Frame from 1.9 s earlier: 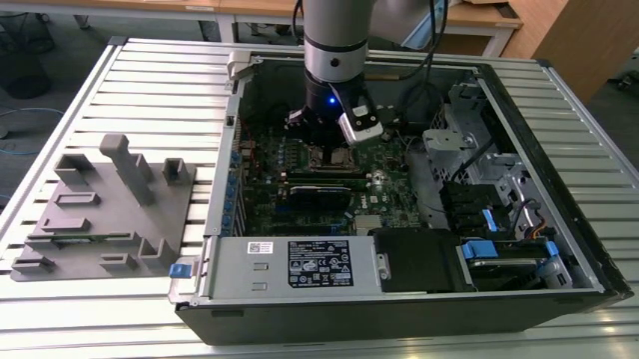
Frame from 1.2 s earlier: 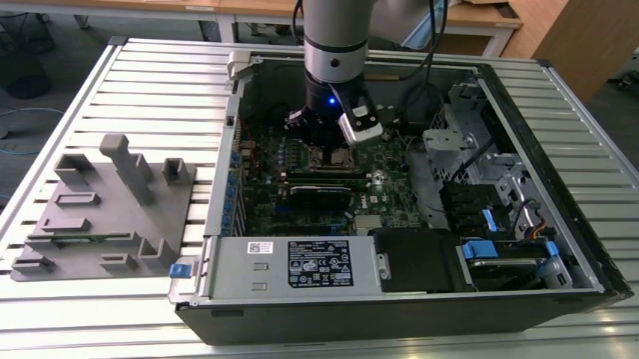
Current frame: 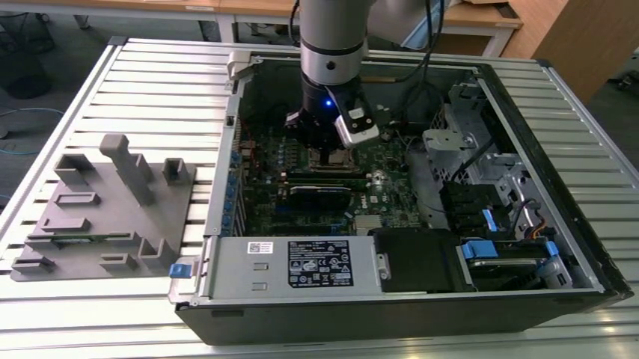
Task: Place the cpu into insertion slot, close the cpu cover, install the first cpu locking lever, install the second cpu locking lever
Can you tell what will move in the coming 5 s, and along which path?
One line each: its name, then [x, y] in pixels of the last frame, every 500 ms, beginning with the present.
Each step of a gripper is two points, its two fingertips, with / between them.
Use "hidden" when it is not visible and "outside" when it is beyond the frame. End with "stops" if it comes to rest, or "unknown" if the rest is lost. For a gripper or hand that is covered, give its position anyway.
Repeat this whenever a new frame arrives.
gripper: [327, 169]/[327, 169] [321, 170]/[321, 170] [318, 172]/[318, 172] [318, 174]/[318, 174] [318, 175]/[318, 175] [316, 175]/[316, 175] [314, 175]/[314, 175] stops

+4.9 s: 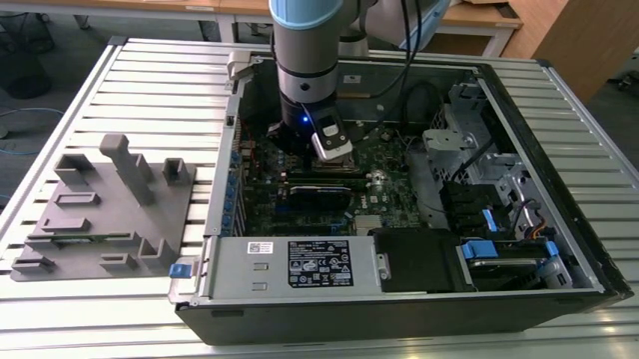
metal CPU socket cover: [305, 153] [305, 153] [305, 153] [305, 153] [306, 152] [308, 152] [313, 151] [319, 151] [325, 153] [329, 155] [330, 157]
gripper: [310, 175]/[310, 175] [309, 175]/[309, 175] [307, 176]/[307, 176] [307, 175]/[307, 175] [307, 173]/[307, 173] [307, 170]/[307, 170] [309, 169]/[309, 169] [314, 169]/[314, 169] [322, 170]/[322, 170] [330, 170]/[330, 170] [333, 168]/[333, 168]

